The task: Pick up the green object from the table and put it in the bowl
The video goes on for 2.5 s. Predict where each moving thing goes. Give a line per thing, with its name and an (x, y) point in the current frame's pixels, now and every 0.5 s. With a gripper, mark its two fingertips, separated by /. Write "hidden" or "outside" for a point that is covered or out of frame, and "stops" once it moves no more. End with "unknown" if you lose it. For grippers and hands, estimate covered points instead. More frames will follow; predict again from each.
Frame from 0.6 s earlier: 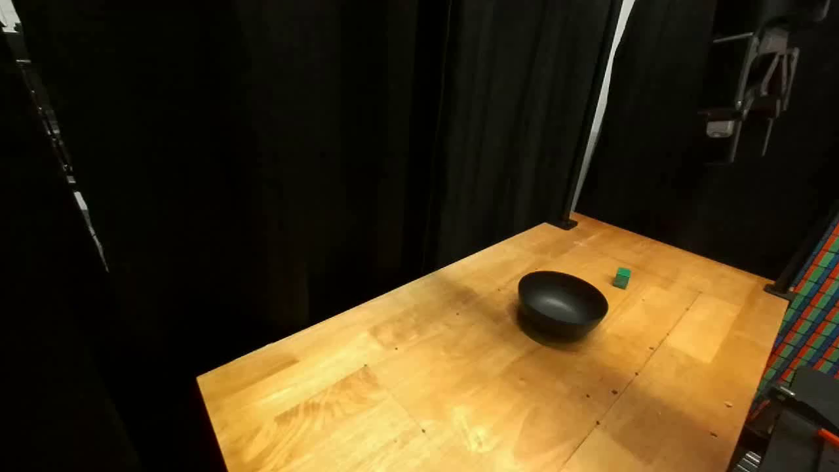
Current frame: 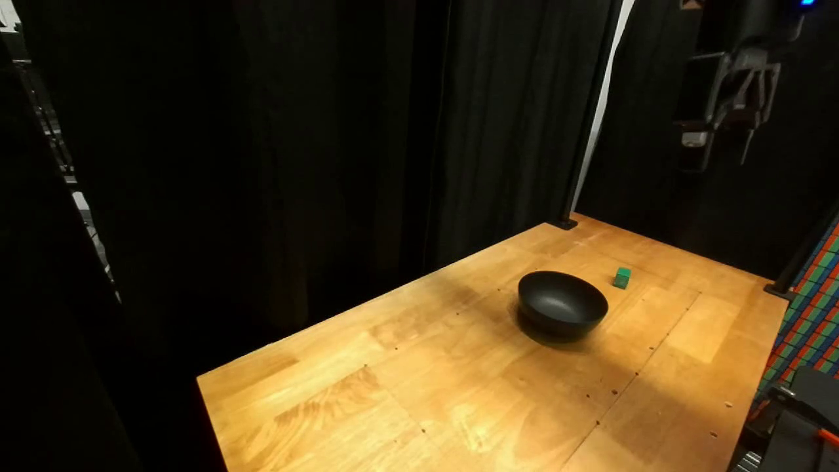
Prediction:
green block: (621, 278) (621, 278) (621, 278) (621, 278) (618, 274) (597, 254)
robot gripper: (687, 174)/(742, 165) (613, 211)/(667, 216) (603, 253)/(649, 258) (602, 269)/(635, 275) (605, 272)/(626, 278) (588, 253)/(605, 259)

